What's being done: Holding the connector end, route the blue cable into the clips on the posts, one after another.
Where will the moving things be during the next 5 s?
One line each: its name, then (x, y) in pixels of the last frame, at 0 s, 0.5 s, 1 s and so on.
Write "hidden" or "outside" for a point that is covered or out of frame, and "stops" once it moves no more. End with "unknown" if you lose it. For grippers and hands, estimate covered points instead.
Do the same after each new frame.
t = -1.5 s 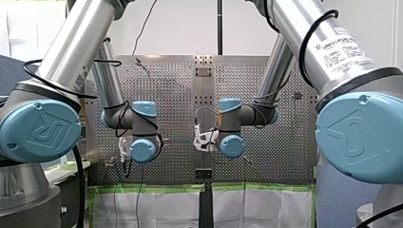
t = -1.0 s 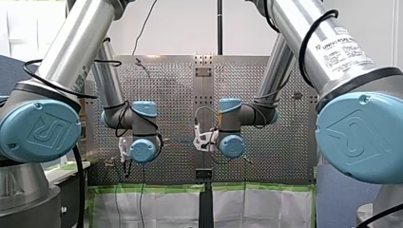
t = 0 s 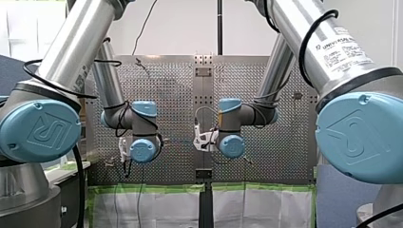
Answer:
robot's left gripper: (158, 139) (158, 139) (158, 139) (158, 139) (158, 139) (158, 139) (158, 139) (158, 139) (158, 139) (156, 147) (153, 154)
robot's right gripper: (215, 135) (215, 135) (215, 135) (215, 135) (215, 135) (215, 135) (215, 135) (215, 135) (215, 135) (216, 150) (218, 162)

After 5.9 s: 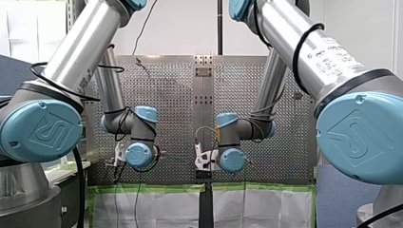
blue cable: (141, 162) (140, 158) (138, 154) (135, 145) (131, 136) (127, 127) (125, 124) (124, 122) (117, 118) (108, 114) (112, 115)
robot's left gripper: (156, 152) (153, 142) (149, 133) (151, 116) (149, 93) (141, 78) (143, 70) (136, 64) (130, 63) (121, 59) (126, 55)
robot's right gripper: (217, 156) (211, 135) (202, 110) (195, 90) (193, 86) (189, 74) (184, 66) (179, 68) (171, 58) (174, 55) (175, 56)

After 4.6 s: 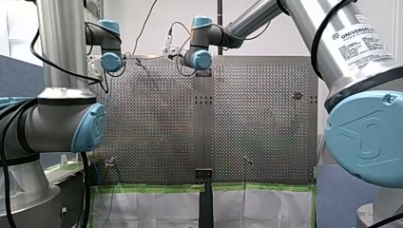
blue cable: (106, 113) (114, 115) (119, 117) (117, 117) (112, 117) (111, 117) (110, 117) (112, 116) (114, 115) (116, 115) (111, 115)
robot's left gripper: (121, 59) (127, 56) (129, 59) (129, 60) (127, 61) (128, 63) (129, 60) (130, 64) stops
robot's right gripper: (175, 56) (175, 56) (178, 57) (176, 58) (177, 63) (176, 60) (176, 60) (178, 58) (184, 60) (187, 61) (186, 63)

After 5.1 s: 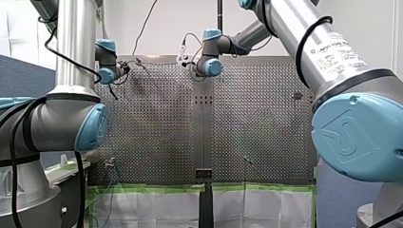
blue cable: (110, 115) (110, 117) (115, 117) (120, 117) (121, 117) (118, 117) (122, 117) (133, 117) (128, 117) (123, 117) (130, 117)
robot's left gripper: (128, 66) (128, 69) (128, 66) (128, 70) (126, 71) (127, 70) (129, 71) (131, 67) (133, 58) (140, 60) (138, 64)

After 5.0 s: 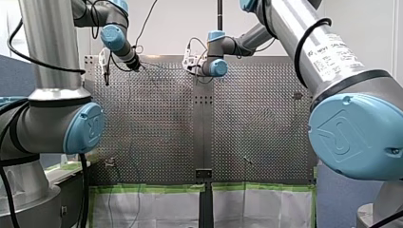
robot's left gripper: (138, 64) (137, 59) (134, 60) (131, 61) (131, 60) (133, 60) (141, 62) (147, 60) (147, 60) (153, 65) (155, 65)

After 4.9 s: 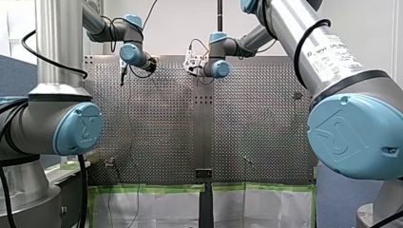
blue cable: (129, 117) (129, 117) (128, 117) (130, 117) (129, 117) (129, 117) (129, 116) (129, 115) (130, 114) (123, 111) (120, 110)
robot's left gripper: (155, 65) (154, 67) (158, 63) (159, 71) (158, 67) (156, 66) (157, 64) (157, 62) (163, 71) (172, 83) (179, 94)
robot's right gripper: (191, 69) (191, 69) (192, 69) (193, 70) (193, 70) (193, 72) (194, 72) (194, 73) (196, 84) (199, 96) (201, 105)

